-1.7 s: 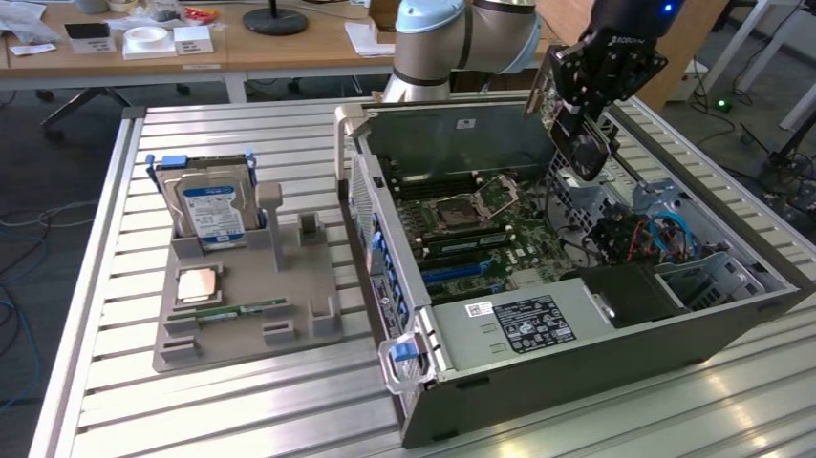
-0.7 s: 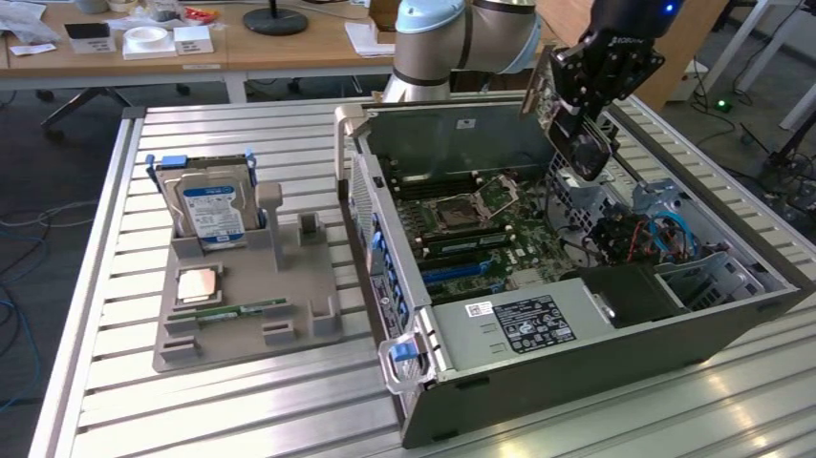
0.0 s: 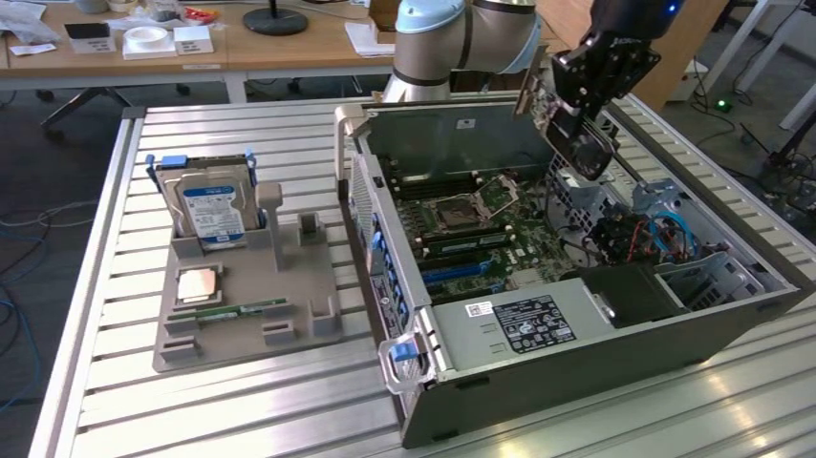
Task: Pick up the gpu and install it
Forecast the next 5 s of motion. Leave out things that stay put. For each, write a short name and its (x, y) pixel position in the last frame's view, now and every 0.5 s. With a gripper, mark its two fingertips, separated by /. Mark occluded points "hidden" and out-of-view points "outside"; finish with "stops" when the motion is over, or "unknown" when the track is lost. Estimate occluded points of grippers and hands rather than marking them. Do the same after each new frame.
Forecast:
graphics card: (567, 125) (565, 125) (563, 126) (562, 127) (560, 128) (559, 128) (557, 129) stops

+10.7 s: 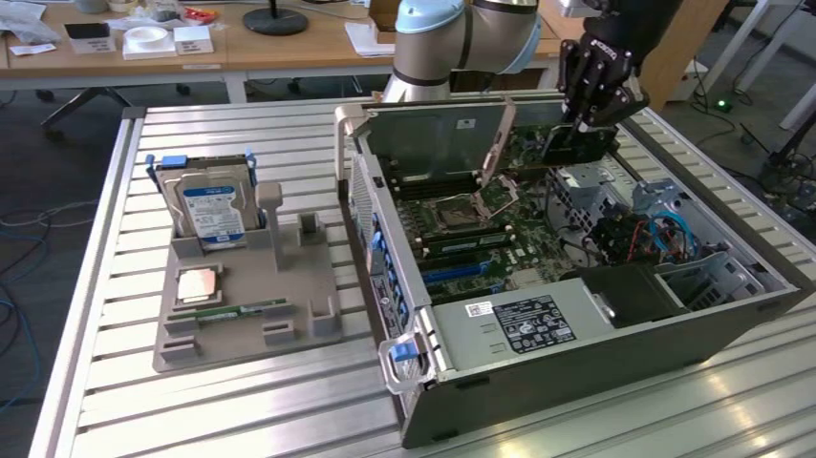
graphics card: (548, 142) (546, 145) (544, 148) (541, 151) (539, 154) (535, 158) (532, 162) (529, 166) (526, 169) (523, 172) (520, 176)
gripper: (566, 134)/(573, 143) (562, 137)/(569, 145) (558, 140)/(565, 149) (557, 140)/(564, 149) (555, 144)/(562, 153) (551, 151)/(557, 159) (547, 156)/(554, 165) (543, 159)/(549, 168) (541, 161)/(547, 170) (537, 166)/(542, 175) (535, 168)/(541, 177)

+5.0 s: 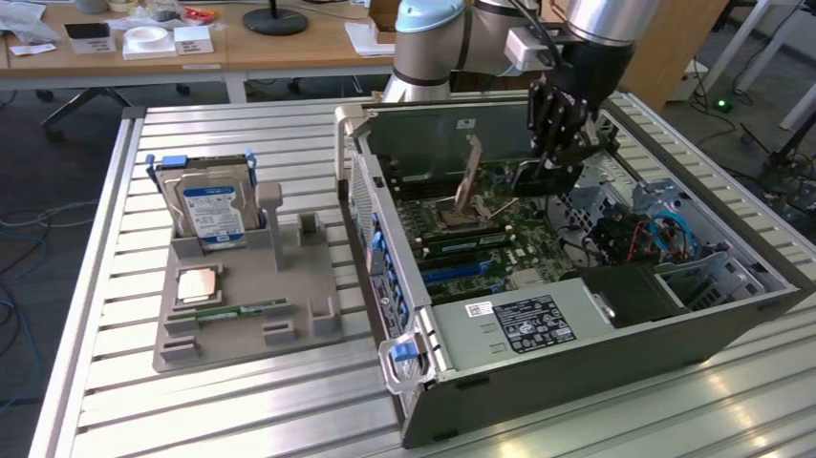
graphics card: (520, 176) (518, 180) (516, 185) (513, 190) (511, 195) (508, 199) (505, 201) (503, 204) (500, 206) (497, 209) (494, 213)
gripper: (535, 168)/(541, 177) (534, 172)/(540, 181) (529, 180)/(535, 189) (529, 184)/(535, 193) (526, 188)/(532, 198) (523, 194)/(529, 203) (522, 196)/(527, 205) (520, 197)/(525, 207) (515, 199)/(521, 208) (510, 200)/(515, 209) (506, 204)/(511, 213)

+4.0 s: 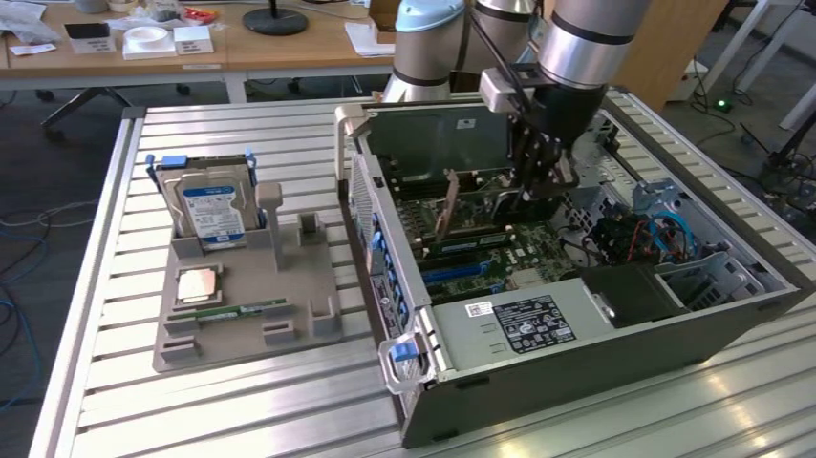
graphics card: (500, 206) (497, 209) (494, 213) (491, 216) (488, 220) (486, 223) (484, 226) (482, 230) (480, 232) stops
gripper: (515, 199)/(521, 208) (510, 200)/(515, 209) (506, 204)/(511, 213) (504, 208)/(509, 217) (505, 211)/(510, 221) (501, 215)/(506, 225) (498, 219)/(502, 229) (497, 223)/(502, 233) (494, 225)/(499, 235) stops

